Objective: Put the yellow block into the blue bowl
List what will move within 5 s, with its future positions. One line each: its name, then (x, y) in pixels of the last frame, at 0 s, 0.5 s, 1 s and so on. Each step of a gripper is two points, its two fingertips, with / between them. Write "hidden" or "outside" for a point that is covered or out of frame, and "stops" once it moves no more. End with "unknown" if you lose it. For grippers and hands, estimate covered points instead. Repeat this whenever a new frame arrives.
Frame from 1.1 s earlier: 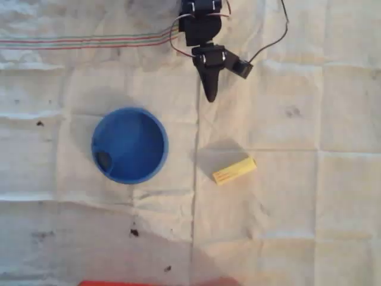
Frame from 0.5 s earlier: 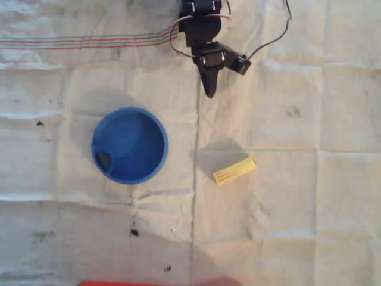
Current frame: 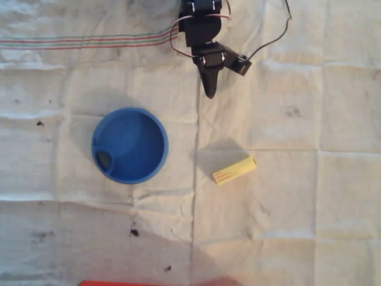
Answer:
yellow block: (235, 171) (235, 171) (235, 171) (235, 171) (235, 171) (235, 171) (233, 168) (235, 170) (234, 169) (234, 155) (197, 149)
gripper: (209, 99)/(209, 99) (214, 99)/(214, 99) (229, 98)/(229, 98) (238, 137)/(238, 137) (242, 162)/(245, 168) (239, 158)/(250, 176) (224, 156)/(232, 175) (227, 166)/(233, 182) (227, 170)/(230, 176) (226, 153)/(229, 158) (173, 146)/(174, 152)

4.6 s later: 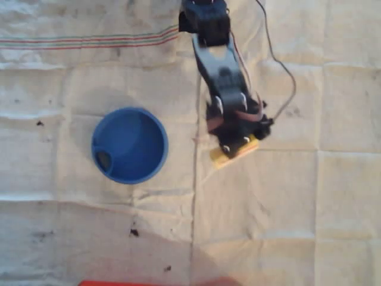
yellow block: (234, 151) (187, 148) (141, 145) (121, 145) (120, 143) stops
gripper: (226, 148)/(228, 154) (159, 143)/(159, 149) (119, 129)/(118, 135) (117, 139)/(116, 145) (121, 133)/(119, 144) (126, 129)/(126, 129) (165, 122)/(165, 122) (201, 102)/(201, 102) (204, 87)/(204, 87) (219, 98)/(219, 98) (224, 96)/(224, 96)

